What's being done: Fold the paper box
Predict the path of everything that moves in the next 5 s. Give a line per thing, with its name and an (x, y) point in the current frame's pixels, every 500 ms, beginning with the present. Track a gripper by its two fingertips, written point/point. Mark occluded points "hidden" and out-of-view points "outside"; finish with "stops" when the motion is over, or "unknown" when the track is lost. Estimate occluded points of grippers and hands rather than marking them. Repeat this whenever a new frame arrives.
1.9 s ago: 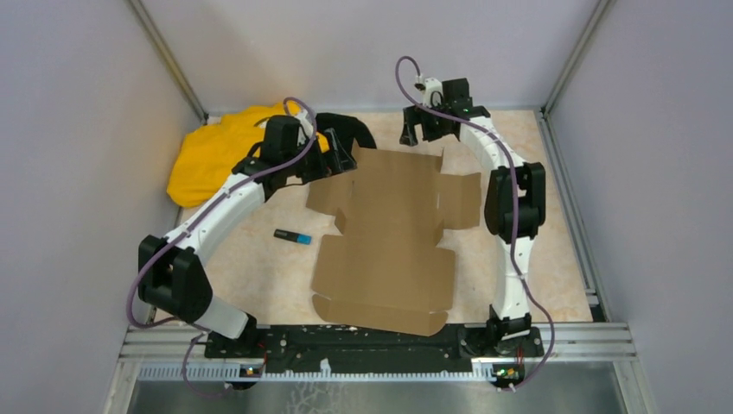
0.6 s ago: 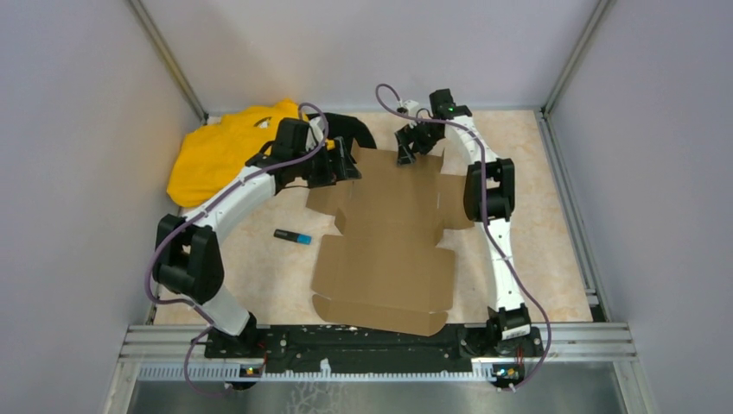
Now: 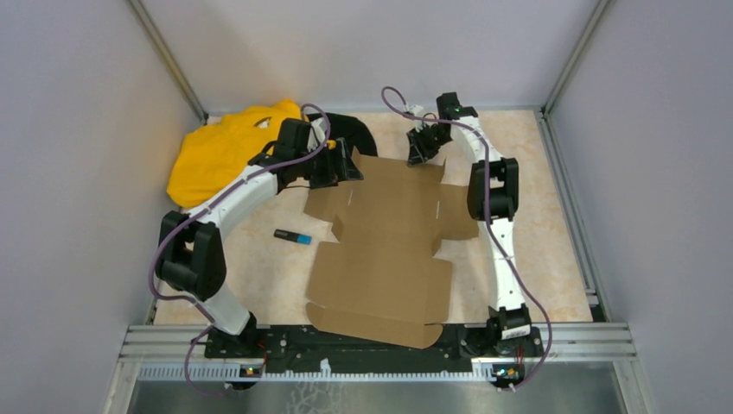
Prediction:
brown cardboard box blank: (386, 248) (384, 255) (384, 255) (384, 255) (384, 255) (385, 252) (392, 237) (398, 221) stops
robot's left gripper: (338, 182)/(361, 176) (339, 183)/(362, 177) (339, 183)/(362, 177) (338, 186)/(361, 180) (336, 198)/(359, 192) (336, 200)/(359, 194) (336, 187)/(359, 182) (327, 144)/(351, 141) (332, 141)/(352, 141) (340, 138)/(351, 139) (351, 142)/(351, 142)
robot's right gripper: (407, 166)/(410, 163) (410, 167)/(410, 167) (421, 150)/(428, 148) (433, 165)/(449, 164) (433, 177)/(447, 178) (439, 170)/(440, 170) (440, 160)/(440, 160) (451, 129)/(452, 129) stops

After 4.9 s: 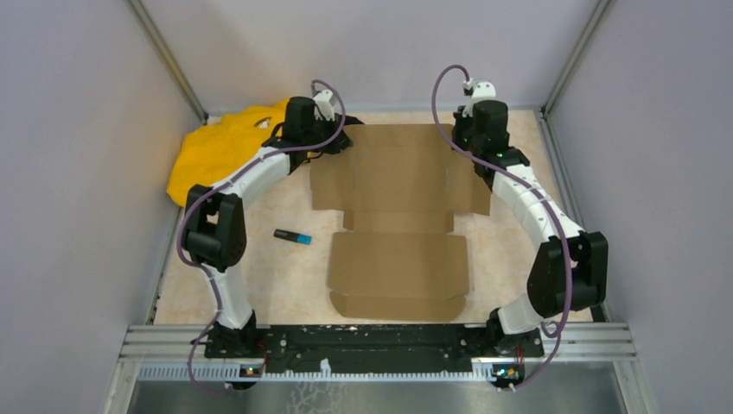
robot's left gripper: (352, 142)/(352, 142) (357, 143)/(357, 143) (360, 137)/(360, 137) (363, 136)/(363, 136) (357, 130)/(365, 136) (338, 120)/(353, 129) (333, 126)/(349, 133) (341, 122)/(355, 126) (348, 114)/(360, 118) (353, 112)/(364, 115) (360, 119)/(370, 121)
robot's right gripper: (453, 131)/(454, 131) (444, 129)/(470, 121) (422, 131)/(438, 115) (408, 146)/(416, 134) (410, 145)/(410, 144) (419, 152)/(419, 152) (435, 151)/(435, 151) (443, 156)/(443, 156) (441, 158)/(441, 157) (441, 162)/(441, 162) (437, 169)/(437, 169)

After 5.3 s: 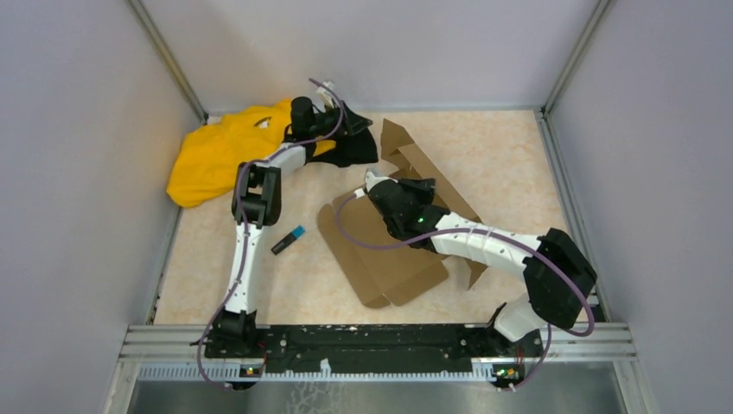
brown cardboard box blank: (403, 222) (403, 227) (402, 232) (401, 237) (400, 242) (400, 247) (400, 248) (400, 247) (399, 249) stops
robot's left gripper: (363, 120)/(371, 122) (378, 121)/(385, 126) (389, 132)/(393, 135) (389, 158)/(391, 161) (385, 164)/(387, 168) (392, 172)/(393, 177) (398, 164)/(399, 170) (400, 157)/(402, 163) (395, 174)/(397, 179) (382, 180)/(385, 186) (371, 188)/(375, 194)
robot's right gripper: (432, 179)/(432, 179) (436, 184)/(436, 184) (438, 190)/(439, 190) (438, 189)/(439, 189) (436, 193)/(437, 193) (442, 196)/(442, 196) (447, 197)/(447, 196) (449, 197)/(449, 197) (445, 199)/(446, 199) (438, 201)/(438, 201) (431, 203)/(431, 202)

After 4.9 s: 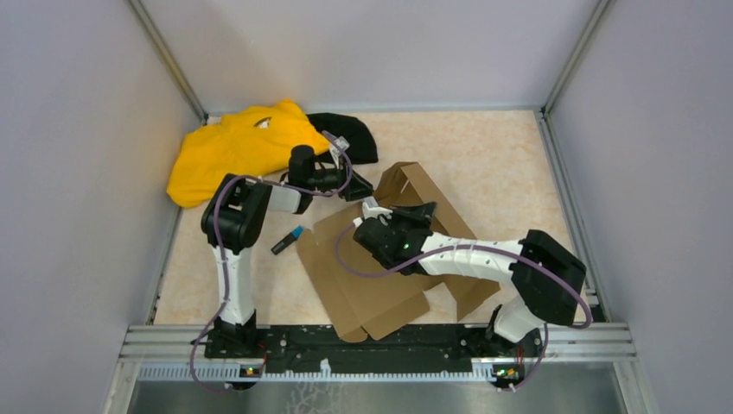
brown cardboard box blank: (396, 252) (392, 252) (390, 253) (389, 253) (389, 253) (388, 253) (387, 252) (386, 250) (385, 246) stops
robot's left gripper: (373, 186)/(376, 193) (363, 189)/(366, 197) (362, 185)/(364, 196) (363, 189)/(365, 200) (369, 197)/(372, 209) (376, 192)/(381, 206) (377, 191)/(382, 202) (377, 185)/(384, 197) (380, 182)/(387, 194) (389, 183)/(393, 189) (389, 181)/(394, 187)
robot's right gripper: (434, 202)/(434, 202) (428, 204)/(428, 204) (422, 206)/(422, 206) (418, 206)/(418, 206) (417, 208)/(417, 207) (417, 208)/(417, 208) (415, 208)/(415, 208) (415, 208)/(415, 208) (415, 209)/(415, 208) (413, 208)/(413, 208) (404, 210)/(405, 208)

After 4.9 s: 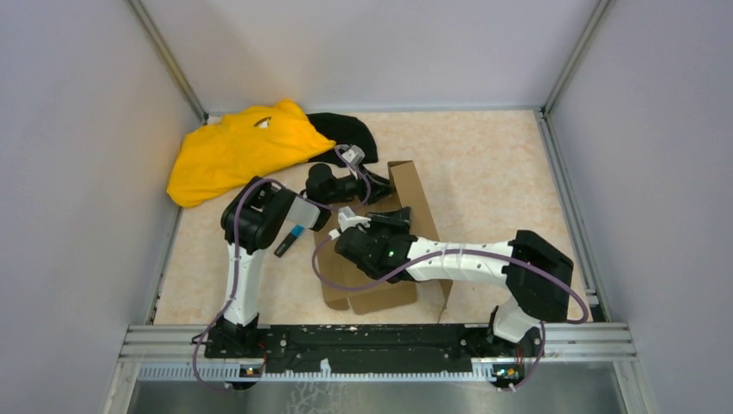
brown cardboard box blank: (384, 241) (385, 239) (393, 237) (407, 236) (419, 235) (421, 235) (421, 234) (416, 233) (407, 230) (398, 227) (391, 226)
robot's left gripper: (390, 181)/(394, 187) (389, 180)/(395, 186) (393, 172)/(400, 180) (393, 167)/(402, 180) (402, 166)/(404, 179) (391, 169)/(396, 182) (375, 179)/(387, 188) (343, 212)/(360, 215) (342, 217)/(359, 217) (325, 206)/(341, 203) (309, 209)/(326, 204)
robot's right gripper: (406, 211)/(407, 208) (411, 207)/(413, 203) (413, 206)/(415, 203) (410, 206)/(411, 204) (406, 217)/(406, 215) (448, 181)/(476, 178) (473, 214)/(498, 223) (464, 214)/(488, 222) (446, 222)/(468, 226) (445, 215)/(467, 219) (446, 210)/(469, 214)

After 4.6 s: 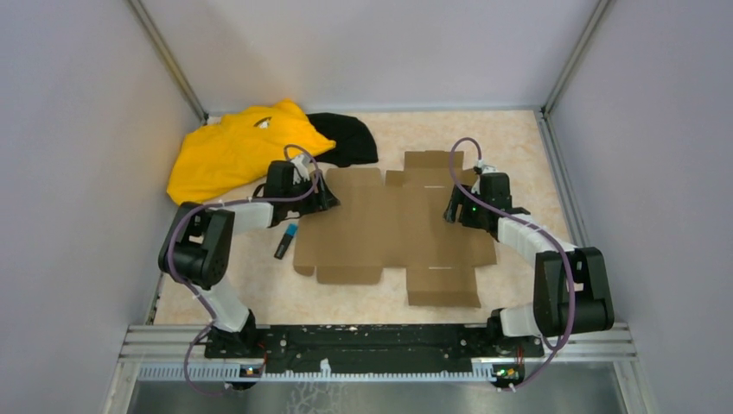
brown cardboard box blank: (395, 226) (389, 225) (383, 224) (384, 224) (385, 218) (387, 212) (395, 218) stops
robot's left gripper: (321, 206)/(337, 202) (306, 210)/(323, 206) (305, 212)/(322, 208) (314, 212)/(331, 209) (322, 205)/(337, 203) (326, 205)/(341, 204) (327, 208)/(342, 207) (328, 208)/(342, 207) (327, 209)/(347, 208) stops
robot's right gripper: (445, 215)/(467, 219) (448, 206)/(472, 210) (454, 201)/(477, 207) (453, 203)/(472, 208) (458, 203)/(463, 204) (448, 169)/(452, 168) (437, 176)/(440, 173) (455, 175)/(491, 172) (470, 187)/(495, 197) (466, 198)/(488, 206) (459, 196)/(471, 200)

